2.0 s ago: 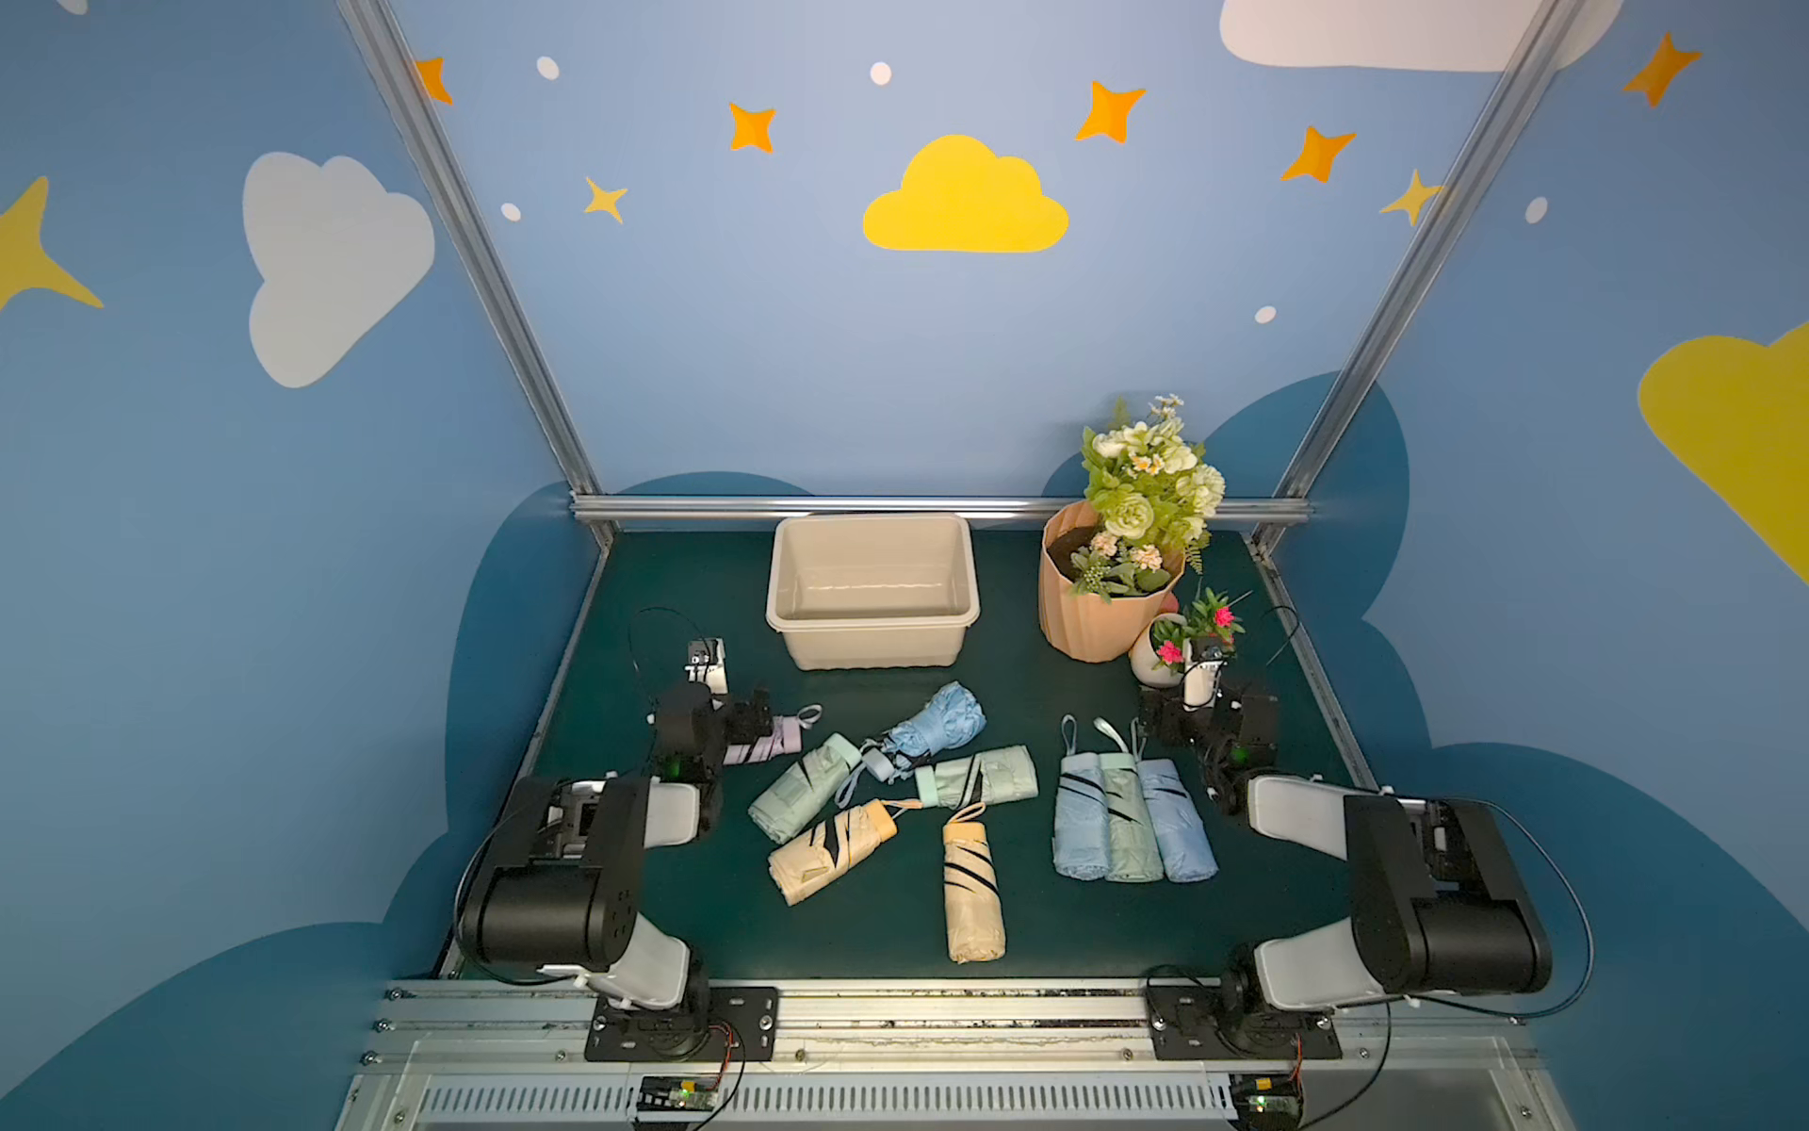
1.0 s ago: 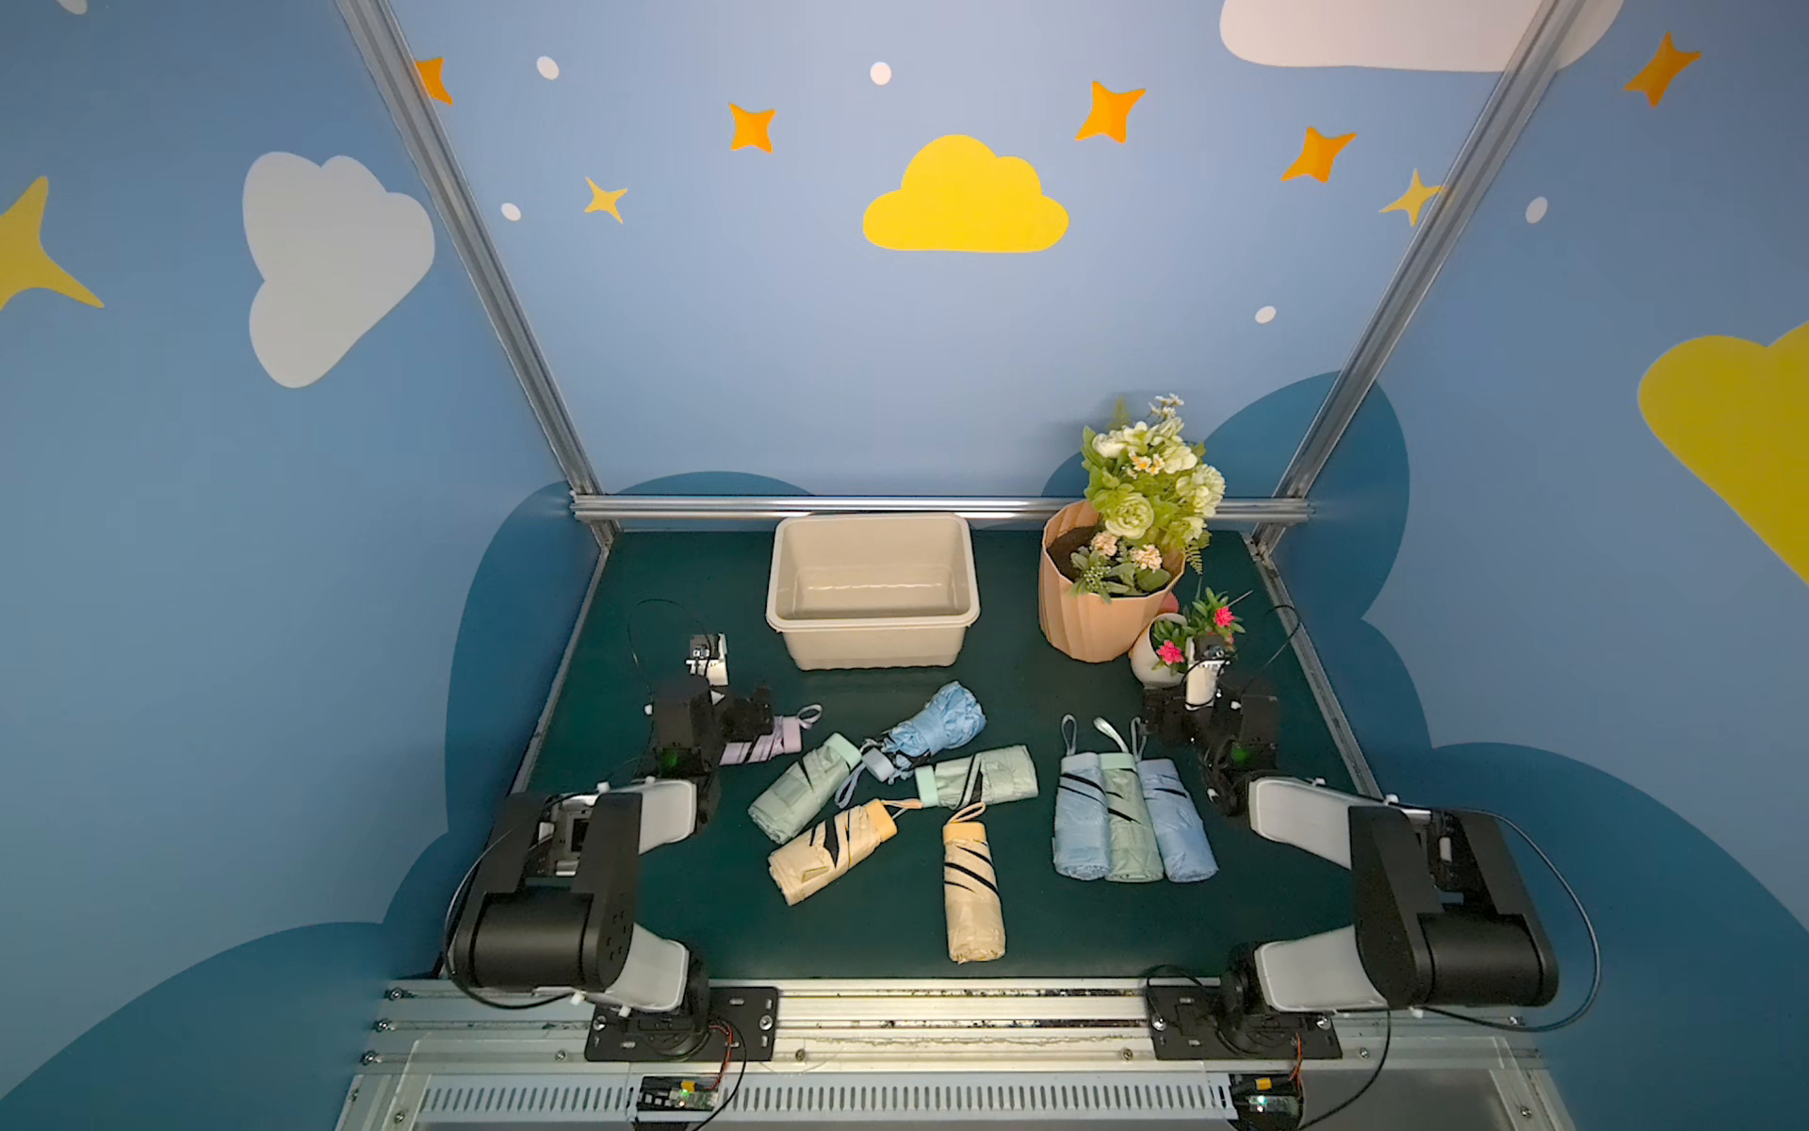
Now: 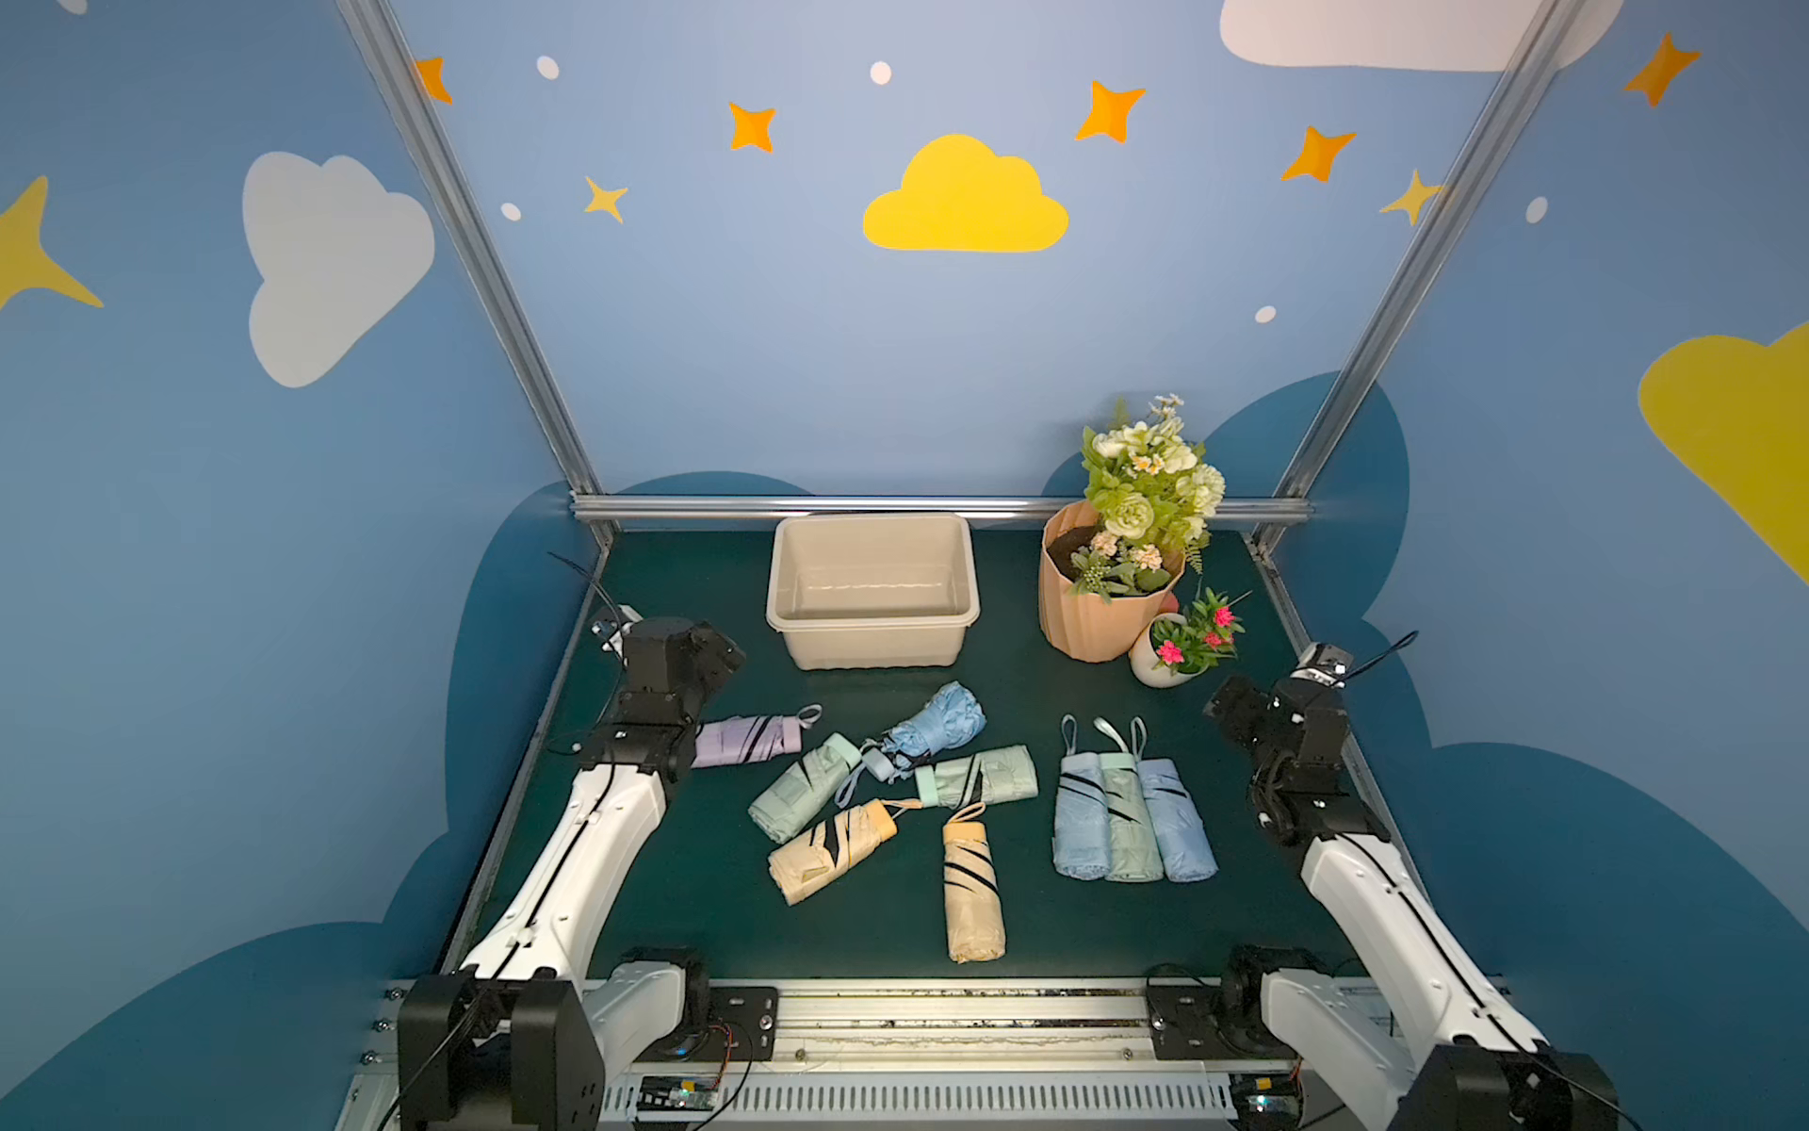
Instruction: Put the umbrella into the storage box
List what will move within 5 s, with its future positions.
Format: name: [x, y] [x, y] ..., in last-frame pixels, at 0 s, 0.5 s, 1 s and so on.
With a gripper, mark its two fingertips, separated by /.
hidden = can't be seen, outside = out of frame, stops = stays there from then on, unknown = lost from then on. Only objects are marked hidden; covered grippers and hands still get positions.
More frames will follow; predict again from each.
purple folded umbrella: [743, 738] [743, 738] [743, 738] [743, 738] [741, 738] [712, 705] [711, 615] [809, 537] [856, 557] [867, 586] [868, 594]
robot's left gripper: [666, 676]/[715, 631] [714, 764]/[723, 695] [741, 768]/[740, 704] [743, 767]/[740, 718] [742, 759]/[741, 730] [705, 733]/[708, 704] [676, 622]/[700, 601] [785, 503]/[814, 513] [857, 537]/[867, 562] [864, 569]/[870, 596] [856, 529]/[876, 587]
robot's right gripper: [1238, 675]/[1308, 710] [1233, 665]/[1301, 701] [1226, 658]/[1291, 694] [1225, 659]/[1290, 695] [1226, 660]/[1291, 696] [1227, 660]/[1292, 696] [1226, 660]/[1291, 697] [1223, 656]/[1287, 693] [1227, 639]/[1293, 675] stops

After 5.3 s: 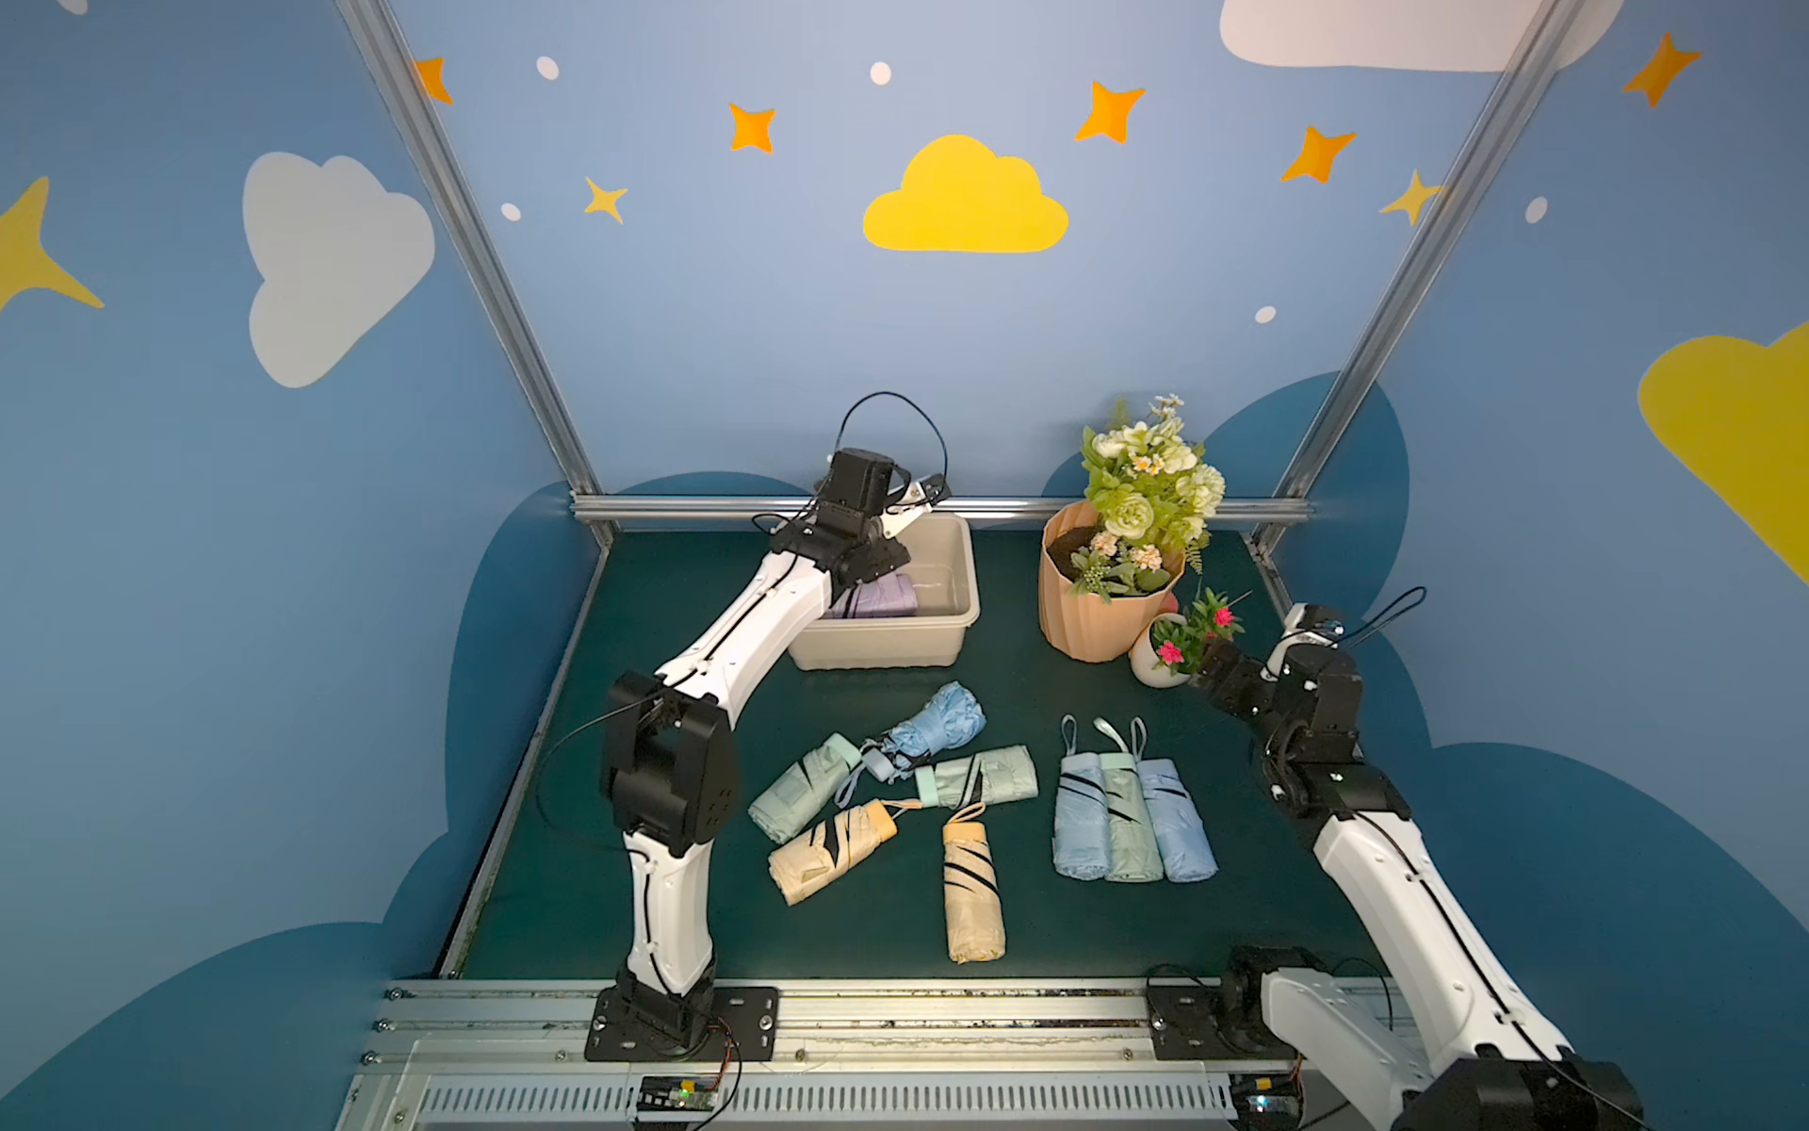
beige folded umbrella: [972, 888] [972, 888] [972, 888] [972, 888] [974, 889] [975, 890] [974, 879] [982, 802] [976, 688] hidden [899, 577]
robot's left gripper: [851, 481]/[882, 542] [795, 468]/[867, 499] [685, 617]/[759, 590] [656, 644]/[724, 603] [635, 649]/[702, 605] [634, 656]/[702, 612] [630, 658]/[698, 614] [630, 670]/[694, 621] [627, 677]/[688, 626] [619, 682]/[679, 629] [624, 708]/[683, 654]
robot's right gripper: [1210, 641]/[1277, 671] [1102, 682]/[1167, 691] [1005, 807]/[1073, 801] [942, 879]/[1010, 856] [947, 911]/[1007, 883] [952, 913]/[998, 889] [958, 896]/[994, 875] [965, 823]/[997, 798] [975, 703]/[998, 671] [947, 617]/[959, 582] [897, 587]/[902, 554]

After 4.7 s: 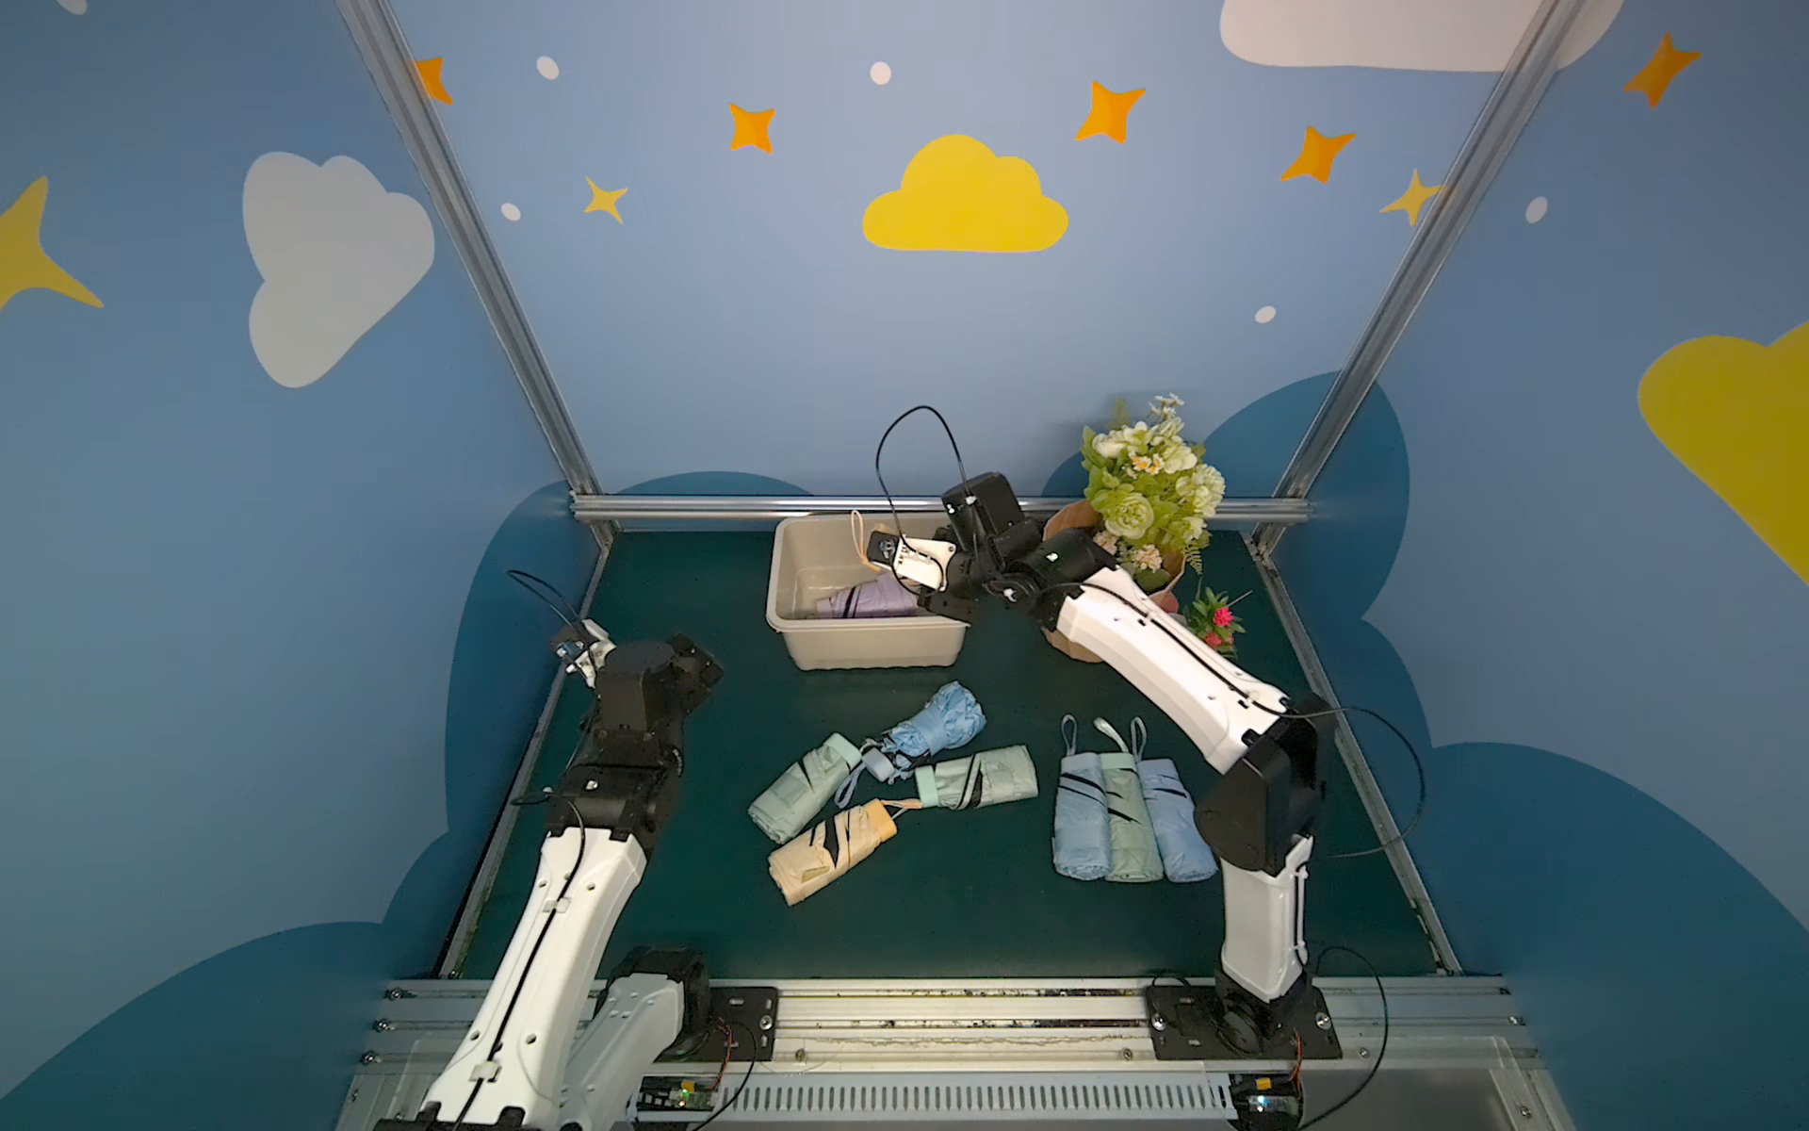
robot's left gripper: [623, 693]/[682, 639] [624, 713]/[683, 658] [627, 715]/[687, 662] [627, 705]/[694, 661] [692, 664]/[766, 677] [788, 739]/[835, 791] [782, 760]/[822, 815] [787, 764]/[826, 814] [784, 770]/[821, 816] [786, 778]/[815, 815] [780, 781]/[803, 811]
robot's right gripper: [921, 593]/[930, 558] [896, 595]/[899, 562] [890, 599]/[894, 560] [879, 592]/[887, 533] [876, 605]/[908, 542] [903, 693]/[949, 641] [949, 694]/[1004, 650] [967, 695]/[1025, 655] [971, 694]/[1031, 655] stops

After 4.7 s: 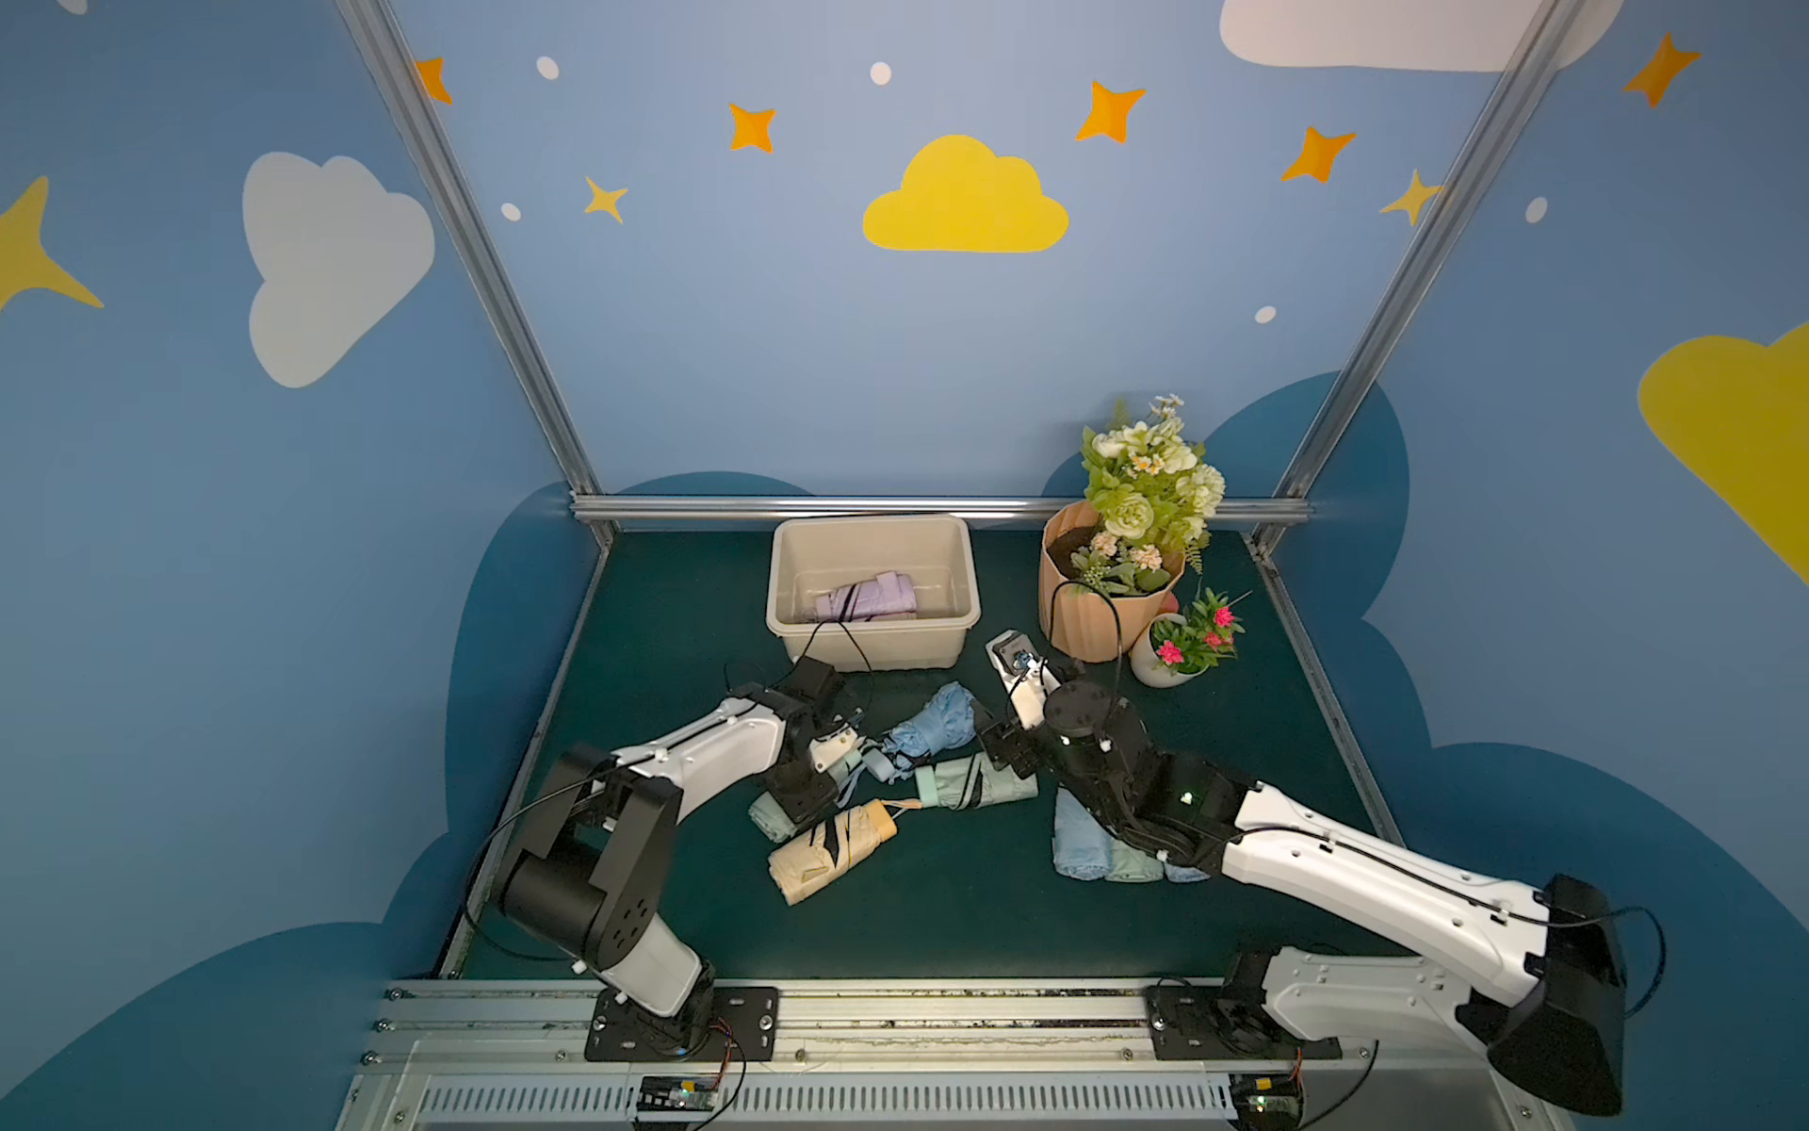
mint green folded umbrella: [806, 786] [783, 775] [781, 737] [812, 656] [839, 602] [854, 592] stops
robot's left gripper: [788, 780]/[813, 812] [773, 766]/[795, 797] [763, 718]/[785, 756] [800, 645]/[813, 685] [825, 574]/[837, 612] [845, 564]/[856, 601] [851, 568]/[862, 605] [859, 571]/[877, 622] [853, 484]/[893, 535] [784, 557]/[845, 571] [669, 631]/[719, 605]
robot's right gripper: [976, 701]/[1035, 663] [982, 707]/[1041, 669] [992, 724]/[1051, 690] [993, 719]/[1053, 687] [1004, 710]/[1066, 679] [1004, 711]/[1067, 680] [1016, 709]/[1080, 678] [1017, 711]/[1081, 681] [1010, 716]/[1072, 685] [940, 743]/[987, 696] [858, 811]/[870, 745]

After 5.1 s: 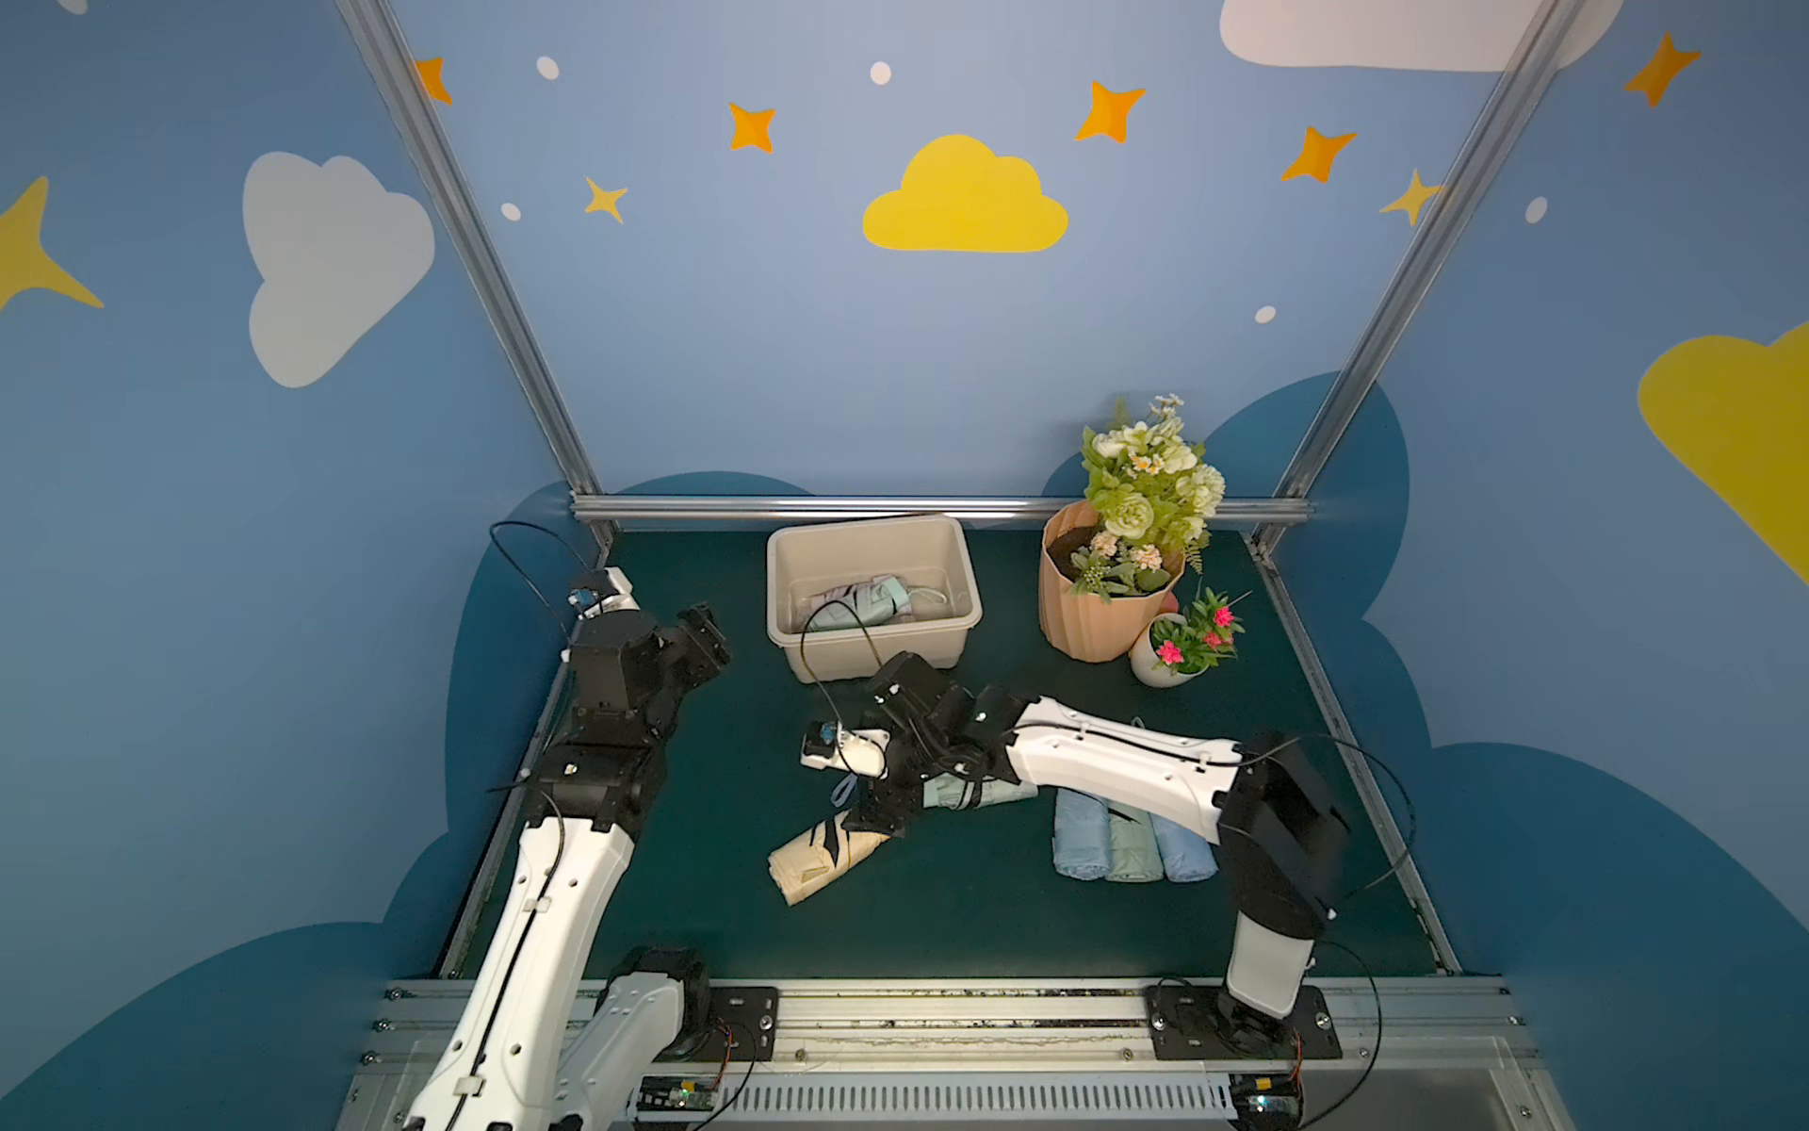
beige folded umbrella: [831, 851] [831, 851] [831, 851] [831, 851] [831, 851] [829, 842] [832, 807] [845, 769] hidden [862, 597] [860, 595]
robot's left gripper: [655, 638]/[706, 609] [608, 651]/[662, 615] [603, 657]/[658, 621] [601, 657]/[659, 621] [600, 657]/[658, 621] [600, 657]/[658, 621] [589, 644]/[650, 609] [541, 664]/[600, 618] [565, 712]/[615, 662] [568, 730]/[616, 679] [579, 731]/[625, 681]
robot's right gripper: [847, 826]/[853, 759] [827, 873]/[817, 804] [821, 881]/[809, 814] [826, 887]/[811, 826] [831, 885]/[815, 835] [824, 873]/[812, 835] [816, 826]/[803, 787] [848, 745]/[838, 707] [846, 641]/[842, 603] [848, 604]/[847, 570] [848, 602]/[849, 567]

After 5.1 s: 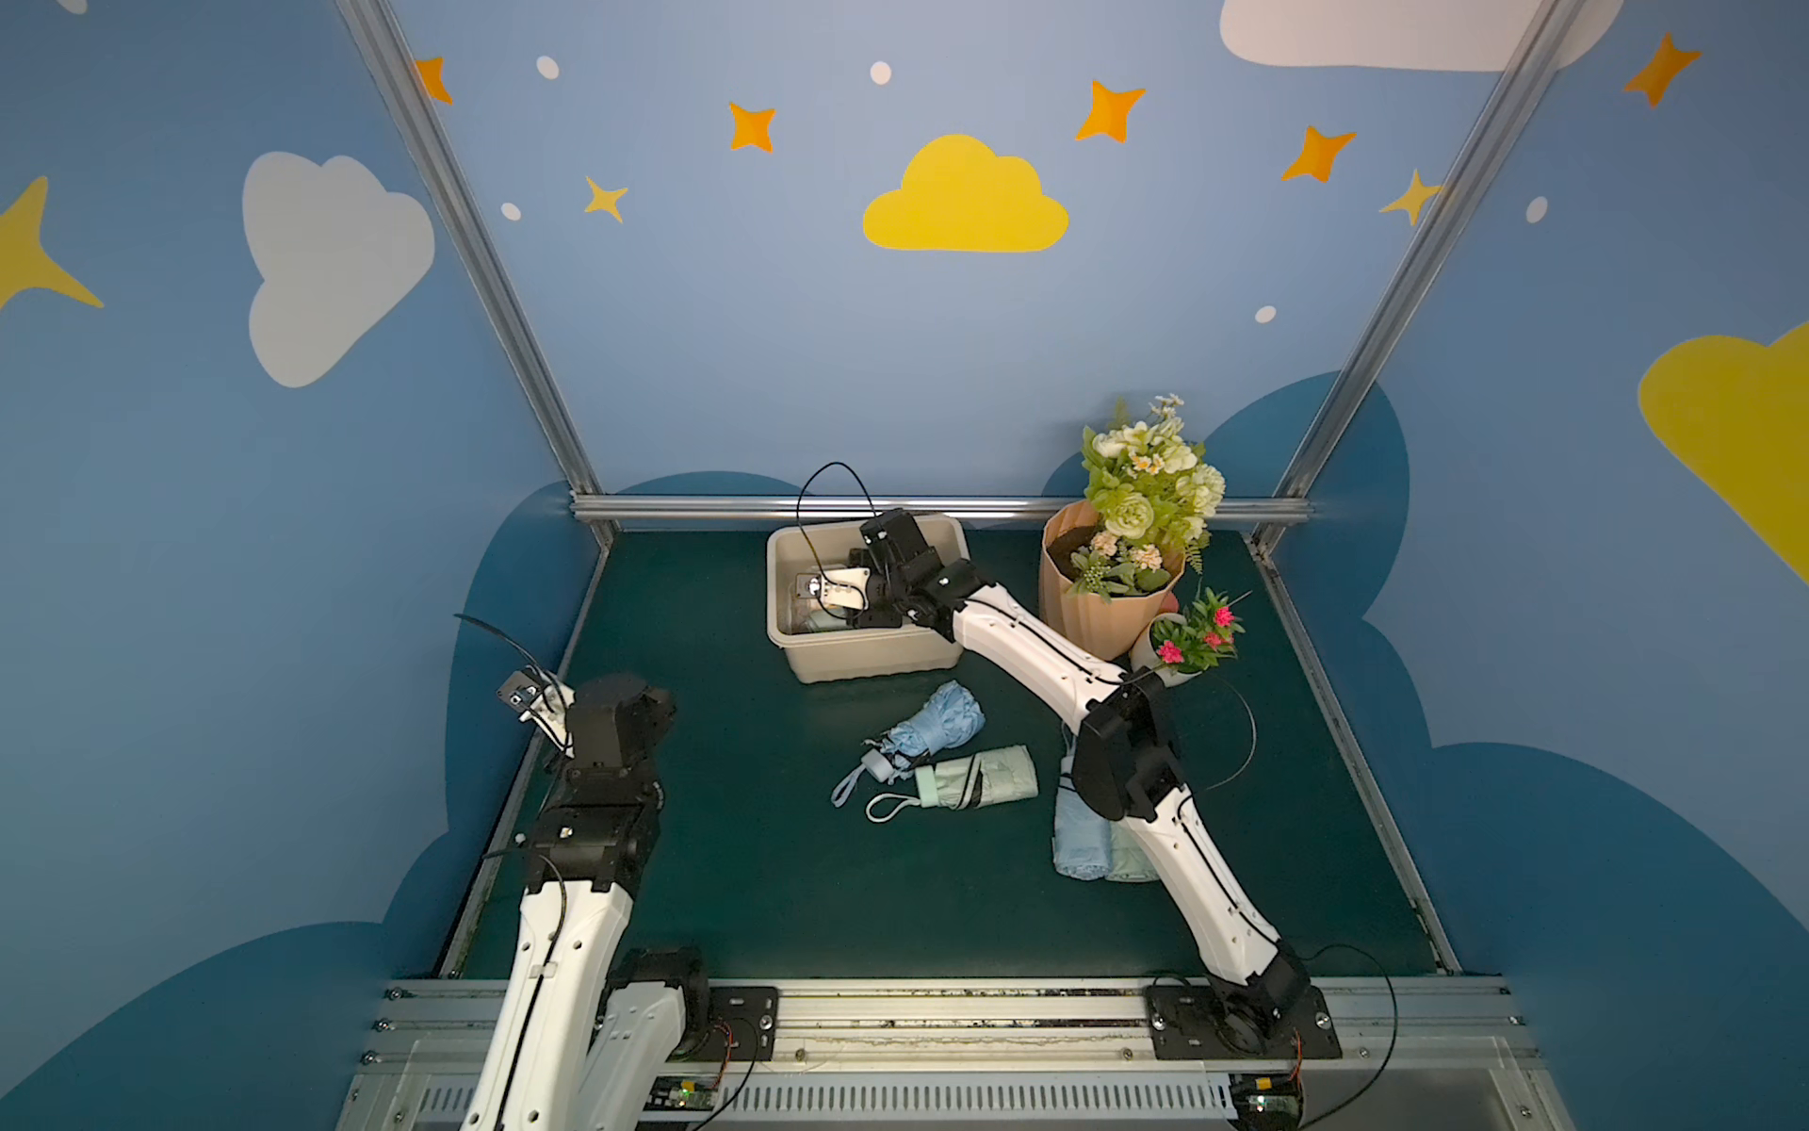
robot's left gripper: [580, 732]/[625, 681] [579, 728]/[625, 678] [593, 683]/[652, 645] [675, 656]/[740, 650] [825, 678]/[876, 708] [897, 705]/[936, 752] [907, 707]/[939, 750] [912, 711]/[939, 750] [917, 713]/[940, 744] [914, 715]/[932, 740] [907, 686]/[927, 711]
robot's right gripper: [848, 604]/[850, 566] [842, 600]/[846, 540] [832, 611]/[845, 541] [871, 683]/[907, 620] [950, 677]/[1011, 642] [1003, 681]/[1070, 658] [1043, 668]/[1115, 653] [1055, 671]/[1127, 657] [1053, 670]/[1123, 657] [1031, 687]/[1096, 681] [1024, 687]/[1088, 682]

